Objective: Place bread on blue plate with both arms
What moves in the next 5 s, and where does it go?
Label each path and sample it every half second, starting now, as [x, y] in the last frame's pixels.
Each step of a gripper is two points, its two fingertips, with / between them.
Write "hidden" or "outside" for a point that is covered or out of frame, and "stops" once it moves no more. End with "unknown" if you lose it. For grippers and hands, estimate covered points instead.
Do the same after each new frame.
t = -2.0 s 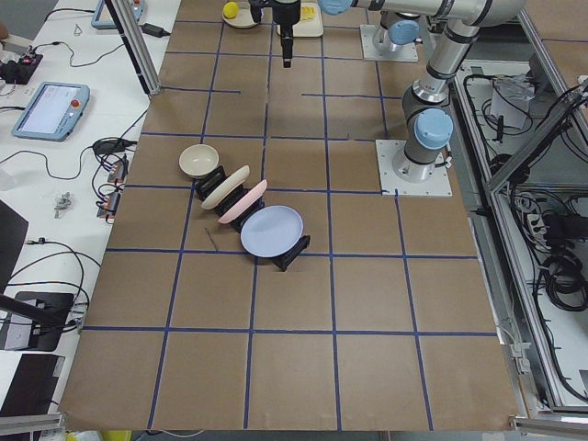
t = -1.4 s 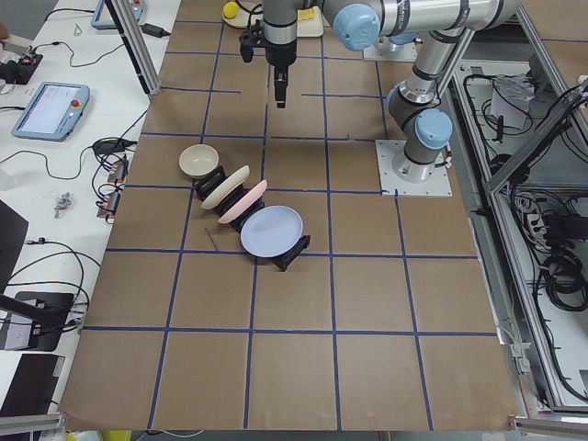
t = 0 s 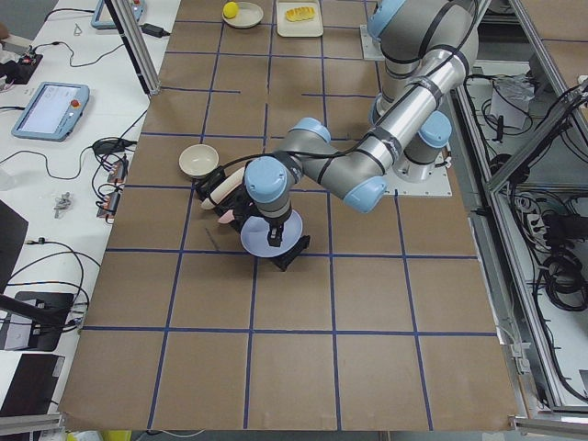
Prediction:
blue plate: [272, 231] [272, 231] [272, 231] [272, 231] [272, 230] [273, 229] [286, 221] [304, 201] [291, 156] [281, 119] [276, 102]
robot's left gripper: [276, 244]/[281, 214] [259, 263]/[265, 235] [258, 262]/[264, 237] [259, 256]/[263, 241] [257, 251]/[258, 249] [259, 251]/[259, 250] [277, 243]/[278, 242] [281, 203]/[281, 201] [257, 148]/[258, 147] [256, 102]/[257, 101] [257, 86]/[258, 85]
robot's right gripper: outside [302, 7]/outside [299, 13]/[298, 2] [298, 17]/[297, 7] [298, 21]/[298, 12] [297, 17]/[297, 15] [296, 5]/[296, 3] outside outside outside outside

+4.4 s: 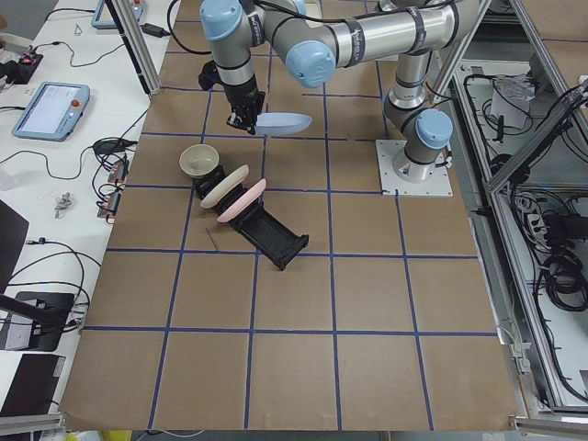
blue plate: [282, 123] [277, 107] [273, 90] [269, 79] [268, 83] [268, 87] stops
robot's left gripper: [254, 114]/[255, 112] [258, 87]/[259, 86] [255, 90]/[256, 89] [252, 90]/[253, 88] [246, 91]/[251, 79] [248, 88]/[256, 70] [270, 71]/[277, 55] [276, 72]/[282, 55] [280, 73]/[285, 55] [279, 73]/[283, 55] [276, 73]/[280, 56]
robot's right gripper: outside outside outside outside outside [295, 8]/[295, 6] [276, 39]/[276, 36] [276, 68]/[275, 66] [271, 80]/[271, 78] [267, 86]/[267, 83] [265, 91]/[265, 85]

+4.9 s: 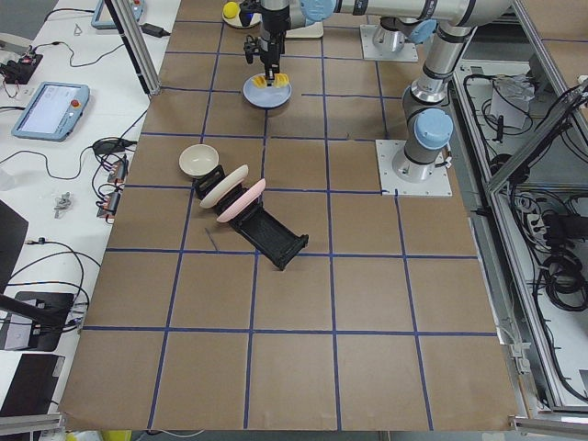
robot's right gripper: [265, 90]/[265, 86] [266, 95]/[265, 81] [264, 91]/[262, 74] [263, 68]/[262, 51] [263, 16]/outside outside outside outside outside stops

